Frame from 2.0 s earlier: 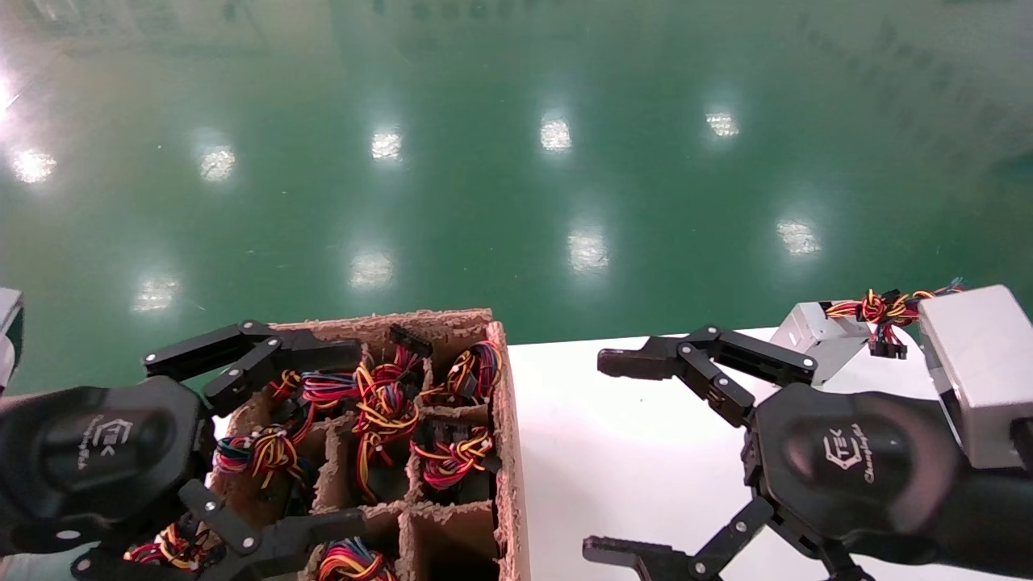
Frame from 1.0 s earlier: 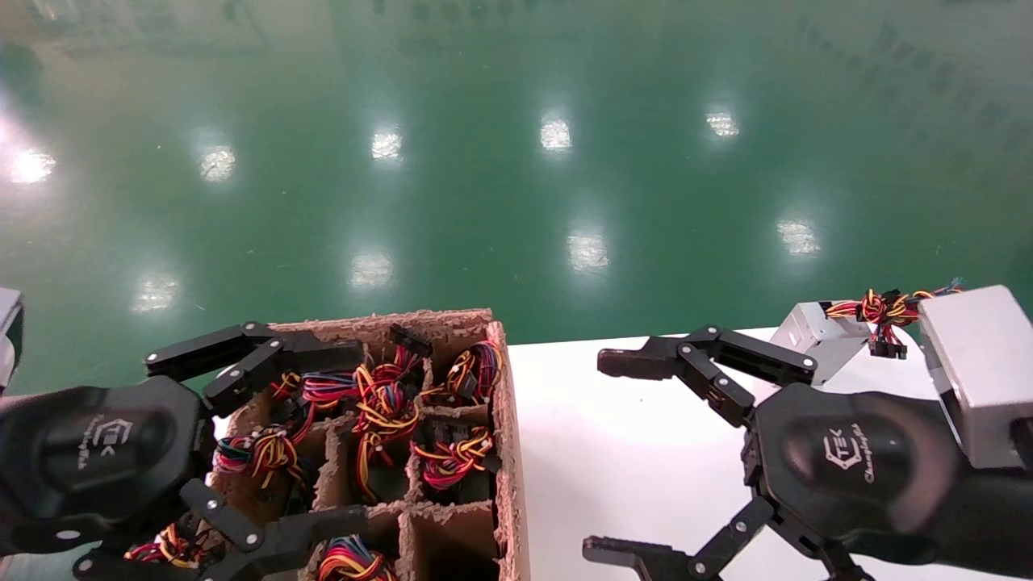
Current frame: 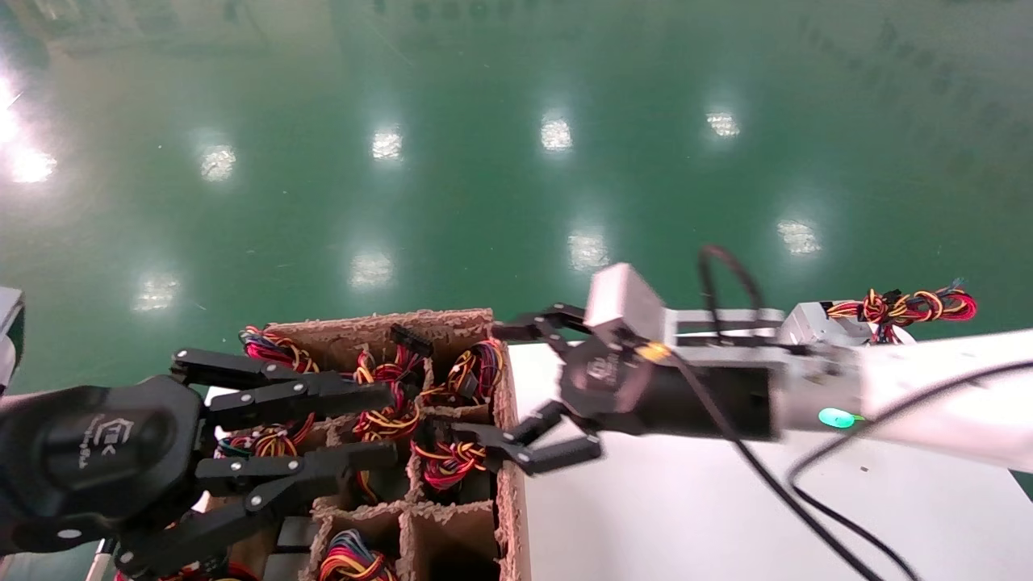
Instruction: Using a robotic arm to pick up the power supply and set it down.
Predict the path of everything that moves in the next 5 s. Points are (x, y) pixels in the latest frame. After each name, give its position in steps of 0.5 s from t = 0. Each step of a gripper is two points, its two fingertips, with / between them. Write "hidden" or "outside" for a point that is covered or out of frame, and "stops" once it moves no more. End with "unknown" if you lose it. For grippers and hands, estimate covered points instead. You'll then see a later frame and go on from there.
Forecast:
grey power supply with coloured cables: (374, 449) (374, 449) (374, 449) (374, 449) (372, 445) (367, 435) (369, 382) (377, 299) (499, 207) (794, 100) hidden
robot's left gripper: (361, 464)/(358, 403) (364, 439)/(364, 424) stops
robot's right gripper: (484, 422)/(507, 343) (412, 432)/(437, 359) (378, 459)/(401, 389) (375, 459)/(389, 410) (368, 433)/(374, 414) (350, 396)/(356, 383) (359, 282)/(366, 273) (371, 170)/(378, 165) outside outside outside

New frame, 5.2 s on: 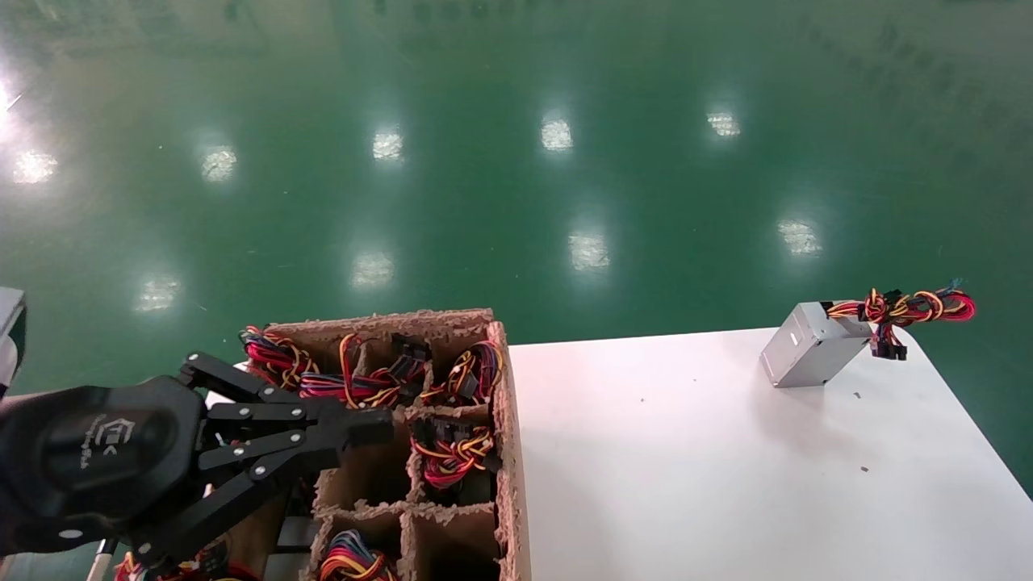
grey power supply with coloured cables: hidden hidden hidden (926, 341) (905, 322) (895, 319) (893, 320) (902, 328) (891, 323) (899, 328) (899, 328)
robot's right gripper: outside outside outside (1029, 238)/outside (988, 237)/(999, 240) (974, 230)/(984, 233) (978, 234)/(988, 237) (974, 251)/(984, 254) (965, 258)/(975, 261) (976, 247)/(991, 252) (985, 233)/(1020, 243)

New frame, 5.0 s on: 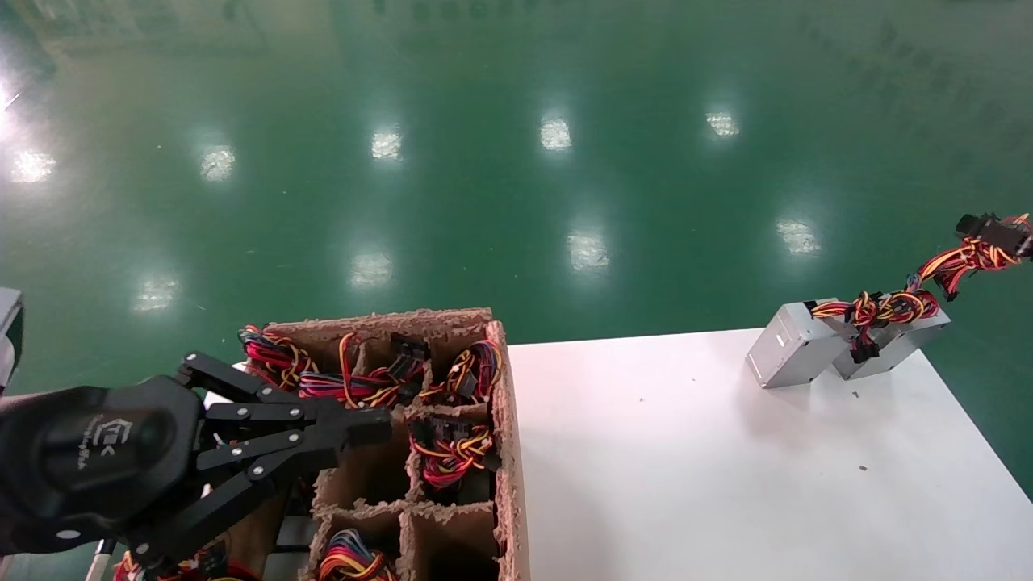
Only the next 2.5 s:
robot's left gripper: (364, 435)/(364, 428) (364, 435)/(364, 428) (364, 435)/(364, 428) (364, 435)/(364, 428) (364, 440)/(363, 424) (361, 464)/(358, 403)
robot's right gripper: (985, 233)/(1020, 243) (1017, 197)/outside (990, 138)/outside (899, 109)/(958, 98) (787, 150)/(833, 116) (673, 317)/(698, 236)

